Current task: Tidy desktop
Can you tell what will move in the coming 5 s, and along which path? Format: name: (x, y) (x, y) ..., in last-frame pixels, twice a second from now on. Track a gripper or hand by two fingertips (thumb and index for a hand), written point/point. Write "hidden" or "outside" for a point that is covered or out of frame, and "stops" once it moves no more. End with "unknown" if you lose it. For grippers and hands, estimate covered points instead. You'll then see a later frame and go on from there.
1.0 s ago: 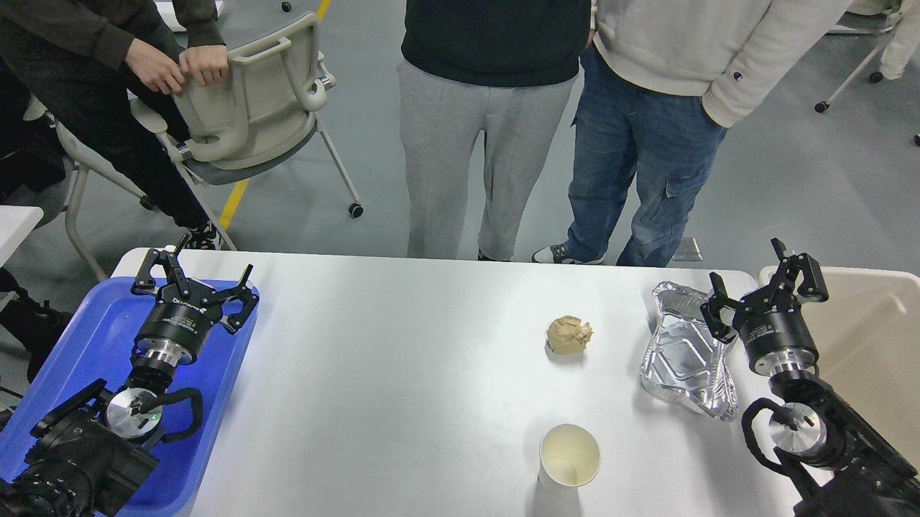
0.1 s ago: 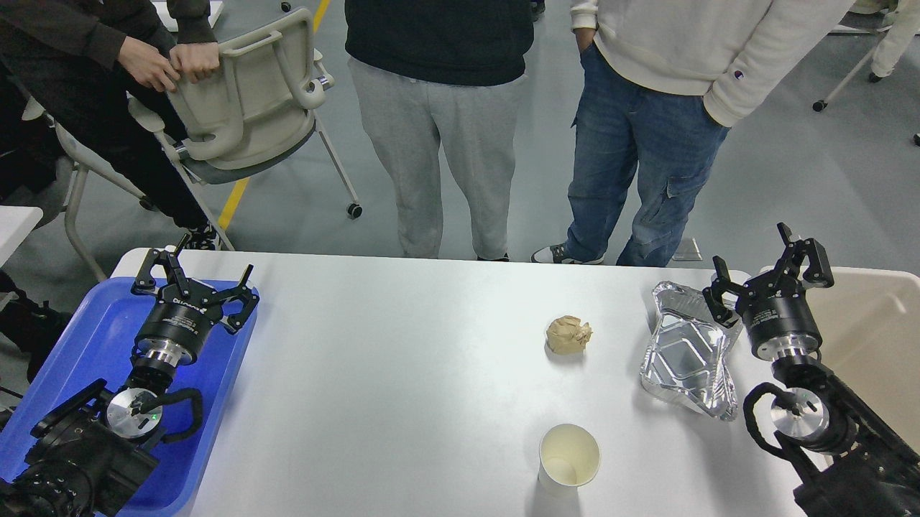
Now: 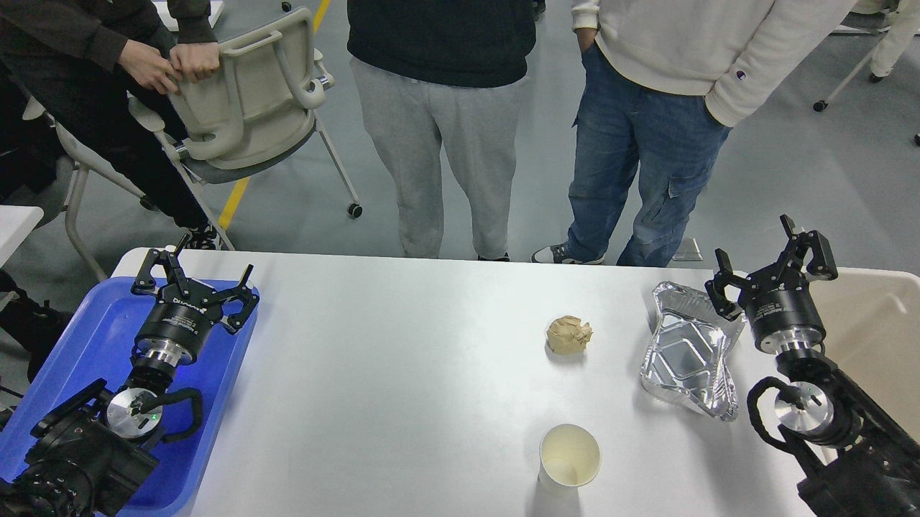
white paper cup: (568, 464) (568, 464) (568, 464) (568, 464) (568, 464) (568, 464) (568, 464) (574, 433) (590, 311) (618, 240) (732, 210)
human hand on the left: (171, 68)/(180, 80) (168, 68)/(178, 80) (161, 63)/(169, 76) (152, 55)/(160, 68) (149, 57)/(156, 71) (142, 56)/(148, 71) (146, 57)/(157, 68) stops
human hand on the right: (172, 59)/(188, 76) (170, 59)/(187, 78) (162, 54)/(177, 73) (149, 43)/(167, 62) (147, 46)/(162, 63) (141, 47)/(155, 66) (146, 50)/(161, 67) (142, 53)/(159, 70) (140, 49)/(155, 66) (143, 44)/(160, 61) (150, 42)/(166, 59)
robot's right gripper: (789, 217)/(729, 246) (786, 177)/(727, 217) (654, 189)/(656, 231) (572, 373)/(608, 353) (546, 451)/(577, 412) (560, 438)/(561, 437) (564, 442)/(564, 442) (571, 423)/(571, 423) (594, 276)/(594, 276) (612, 222)/(612, 222) (732, 179)/(732, 179)

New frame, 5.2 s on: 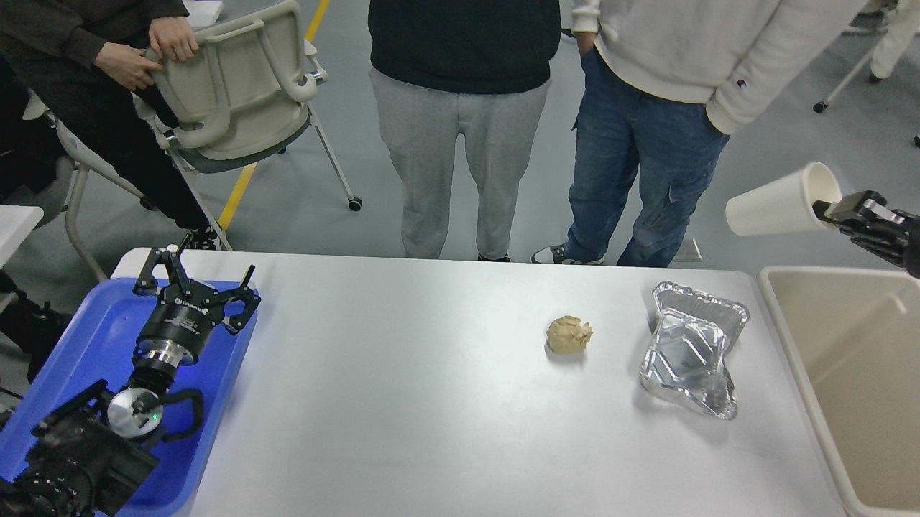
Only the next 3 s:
white paper cup: (785, 201) (883, 305) (905, 363) (913, 378) hidden hidden hidden
human hand on the right: (152, 42)/(168, 59) (132, 37)/(154, 56) (140, 49)/(156, 62) stops
robot's right gripper: (797, 192)/(797, 192) (919, 321)/(919, 321) outside outside outside (902, 288)/(852, 327) (823, 240)/(763, 269)

